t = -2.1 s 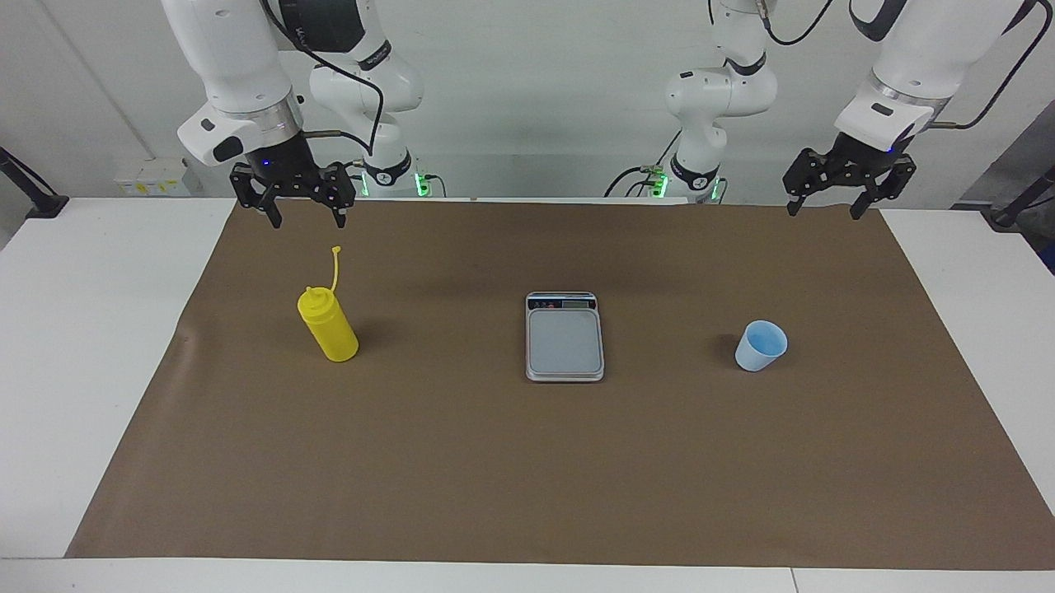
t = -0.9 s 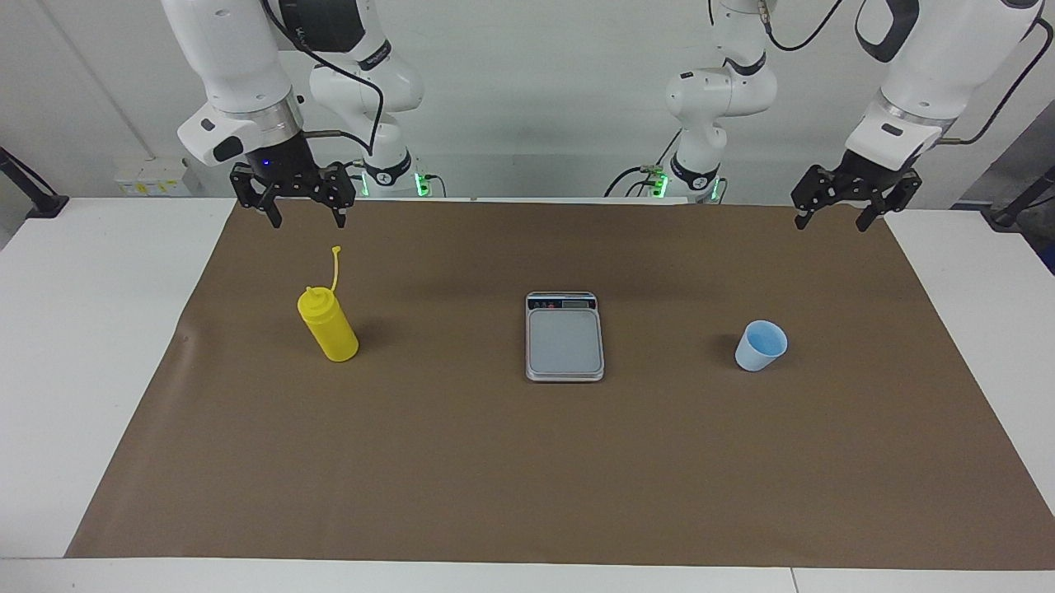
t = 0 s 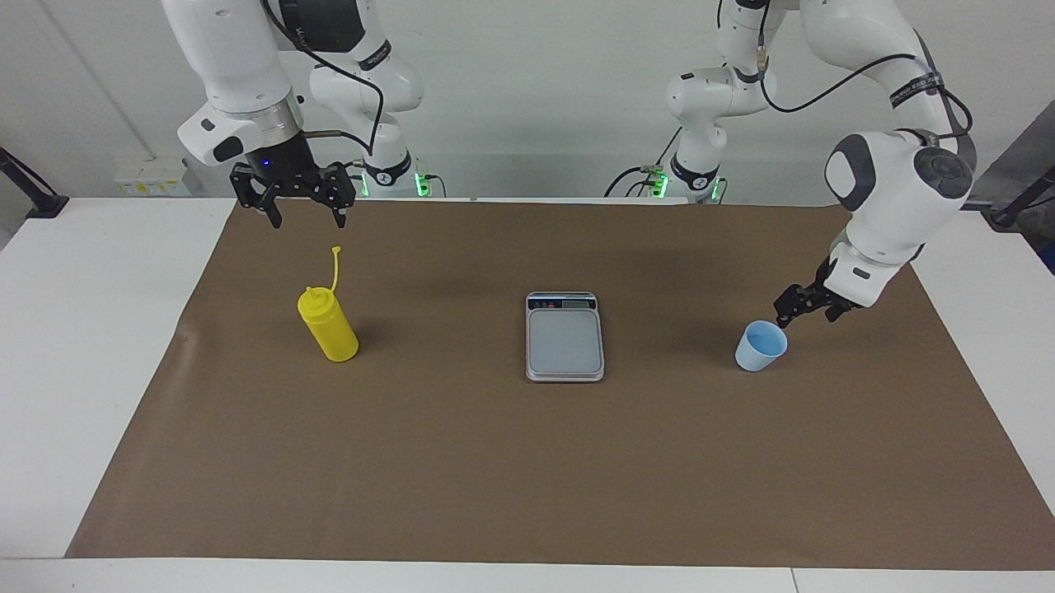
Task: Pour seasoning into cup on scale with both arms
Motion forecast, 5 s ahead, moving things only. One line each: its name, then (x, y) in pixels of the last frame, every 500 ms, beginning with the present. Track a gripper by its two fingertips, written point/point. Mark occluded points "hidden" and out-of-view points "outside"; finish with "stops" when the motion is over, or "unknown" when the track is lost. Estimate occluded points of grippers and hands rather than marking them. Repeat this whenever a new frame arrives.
blue plastic cup: (760, 344) (760, 344) (760, 344) (760, 344) (760, 325) (712, 305) (633, 304) (586, 317) (572, 330) stops
robot's left gripper: (786, 323)/(831, 317) (774, 340)/(815, 332) (759, 342)/(797, 333) (766, 341)/(778, 339) (785, 331)/(786, 331) (732, 305)/(734, 304) (649, 303)/(650, 303) (596, 320)/(597, 320) (588, 331)/(590, 331) stops

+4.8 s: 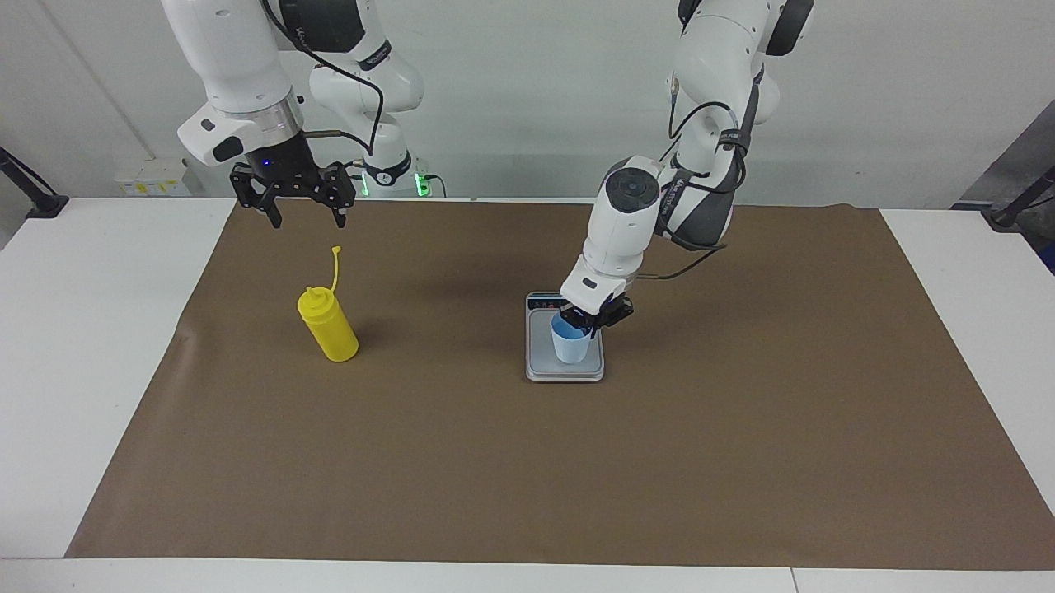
robot's left gripper: (588, 337)/(589, 337) (588, 337)/(589, 337) (576, 339)/(600, 337) (603, 325)/(651, 321) (685, 297)/(738, 297) (754, 276)/(810, 280) (777, 250)/(834, 254) (795, 229)/(853, 232) (792, 229)/(850, 232) (802, 218)/(860, 222) (804, 208)/(863, 212)
robot's right gripper: (280, 223)/(339, 223) (279, 223)/(338, 223) (272, 223)/(332, 224) (270, 232)/(329, 228) (262, 260)/(316, 241) (264, 288)/(310, 260) (268, 310)/(307, 277) (293, 328)/(327, 293) (305, 340)/(338, 305) (321, 353)/(353, 318) (332, 352)/(354, 329)

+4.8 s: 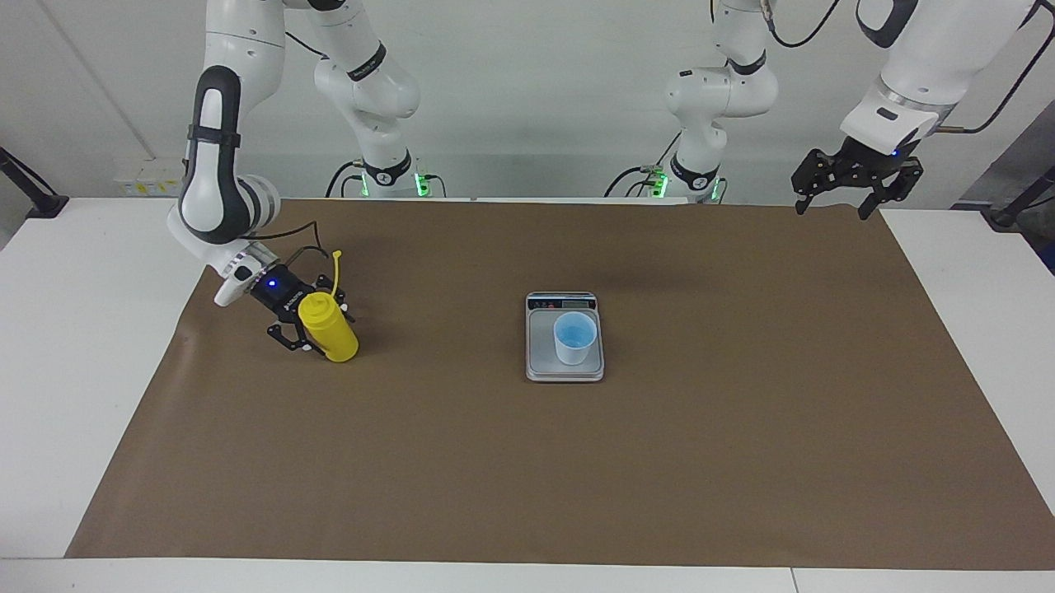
yellow squeeze bottle: (328, 326) (326, 329) (339, 326) (365, 321) (399, 317) (428, 324) (461, 337) (496, 347) stops
robot's right gripper: (326, 354)/(354, 323) (331, 354)/(350, 333) (345, 352)/(362, 330) (369, 344)/(385, 320) (396, 342)/(413, 319) (421, 342)/(439, 323) (443, 361)/(453, 342) (489, 371)/(489, 353) (497, 377)/(490, 361) (505, 374)/(491, 358) (494, 372)/(480, 355)

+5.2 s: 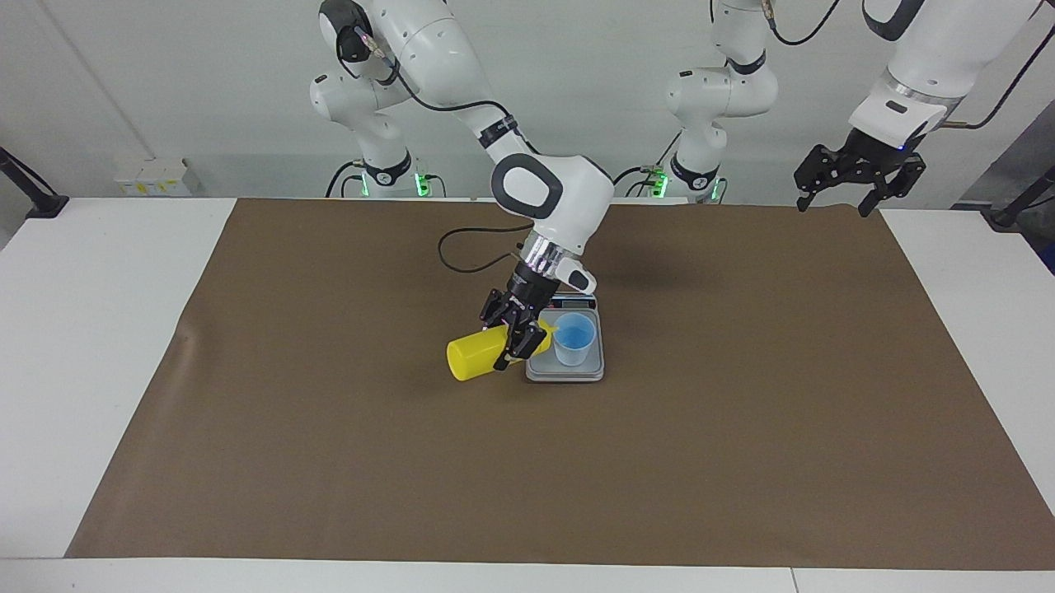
yellow squeeze bottle: (499, 348) (501, 348) (503, 343) (486, 326) (467, 310) (427, 297) (376, 300) (335, 311) (318, 323) (318, 331) (320, 334)
robot's right gripper: (497, 370)/(483, 353) (498, 369)/(484, 353) (499, 366)/(486, 350) (483, 348)/(476, 331) (460, 334)/(463, 315) (416, 324)/(428, 302) (365, 327)/(383, 303) (333, 339)/(355, 318) (316, 351)/(339, 332) (320, 357)/(343, 339) (322, 360)/(345, 342)

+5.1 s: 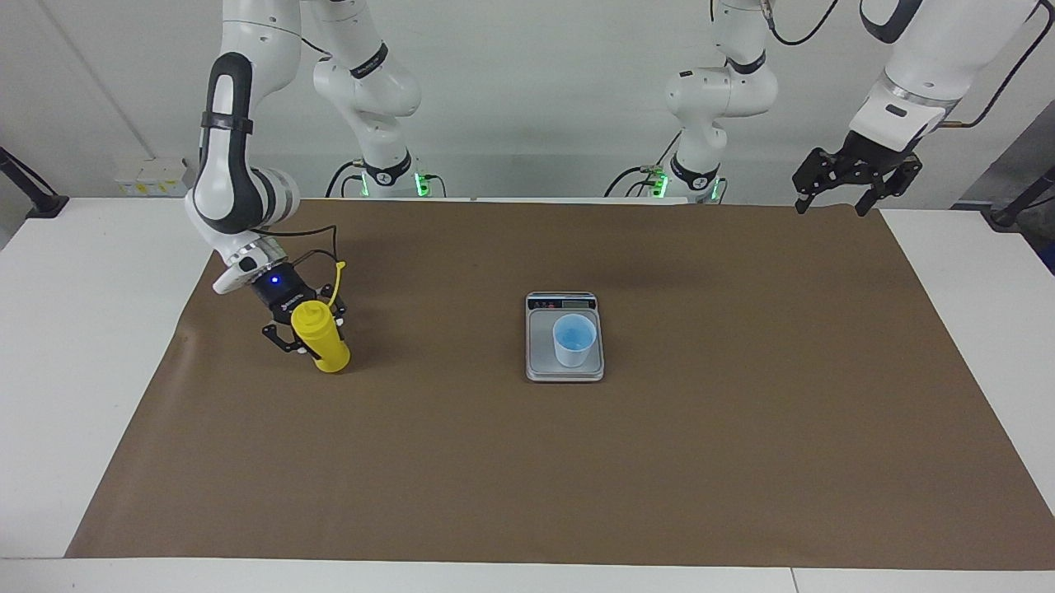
robot's right gripper: (322, 360)/(345, 342) (309, 361)/(349, 332) (315, 358)/(354, 328) (299, 347)/(332, 317) (238, 348)/(275, 319) (217, 336)/(258, 306) (239, 326)/(285, 293) (283, 317)/(332, 285) (315, 296)/(369, 271) (321, 265)/(381, 254) (303, 230)/(364, 228)

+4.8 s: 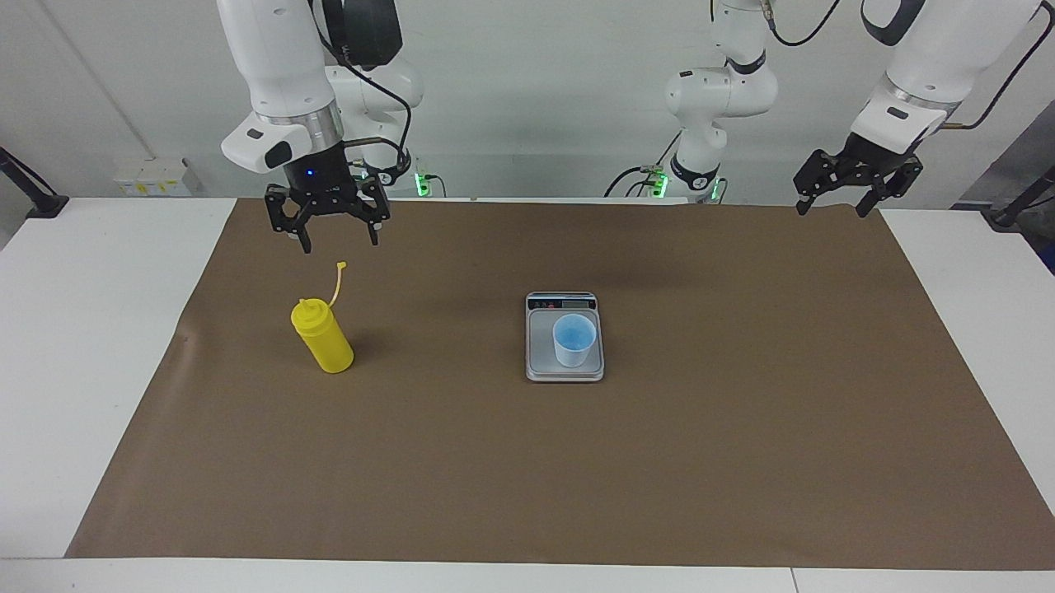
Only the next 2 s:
robot's right gripper: (309, 247)/(371, 241) (293, 220)/(354, 222) (288, 226)/(346, 229) stops

